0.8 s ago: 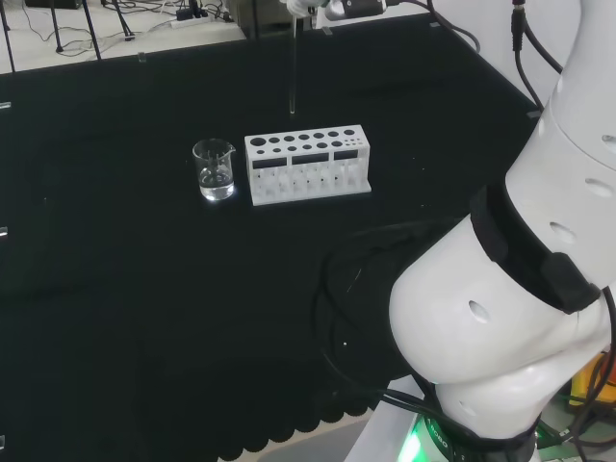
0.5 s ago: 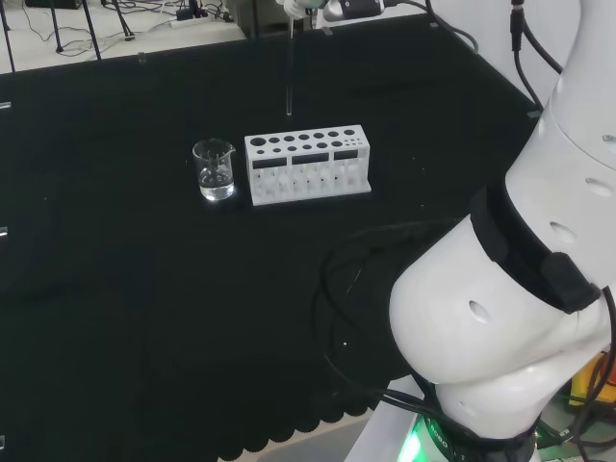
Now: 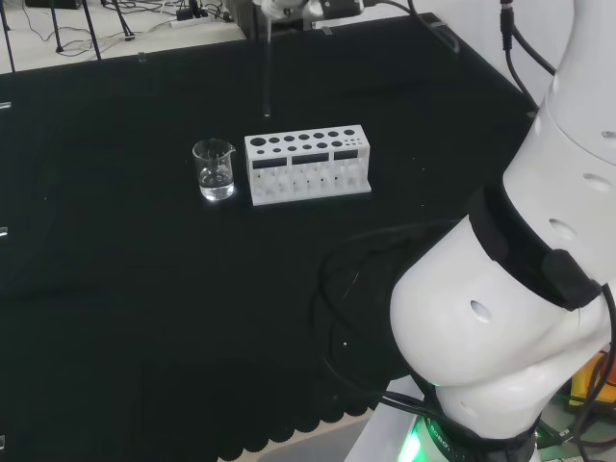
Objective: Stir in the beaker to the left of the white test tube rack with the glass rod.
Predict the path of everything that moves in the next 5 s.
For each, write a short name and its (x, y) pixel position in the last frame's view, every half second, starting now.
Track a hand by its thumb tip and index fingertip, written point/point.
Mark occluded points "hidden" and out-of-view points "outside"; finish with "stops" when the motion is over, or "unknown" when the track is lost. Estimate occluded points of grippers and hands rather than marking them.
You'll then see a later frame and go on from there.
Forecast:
glass rod: (269, 63) (245, 69) (221, 76) (198, 92) (208, 108) (212, 127) (206, 129) (215, 126) (216, 125) (209, 126) (202, 126)
robot hand: (274, 15)/(266, 16) (250, 21)/(241, 22) (225, 26)/(217, 27) (203, 41)/(194, 42) (213, 59)/(203, 60) (217, 79)/(207, 80) (210, 81)/(200, 82) (219, 78)/(209, 79) (220, 77)/(210, 78) (213, 78)/(203, 79) (206, 78)/(196, 79)

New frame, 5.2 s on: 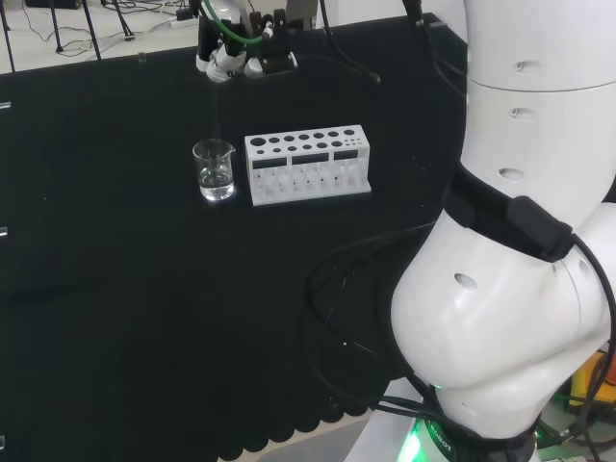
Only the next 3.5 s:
glass rod: (216, 124) (225, 133) (206, 134) (218, 128) (217, 130) (209, 131) (209, 129) (214, 129)
robot hand: (221, 76)/(212, 77) (231, 85)/(221, 86) (211, 86)/(201, 87) (225, 79)/(215, 80) (223, 82)/(213, 83) (213, 83)/(203, 84) (213, 81)/(203, 82) (219, 81)/(209, 82)

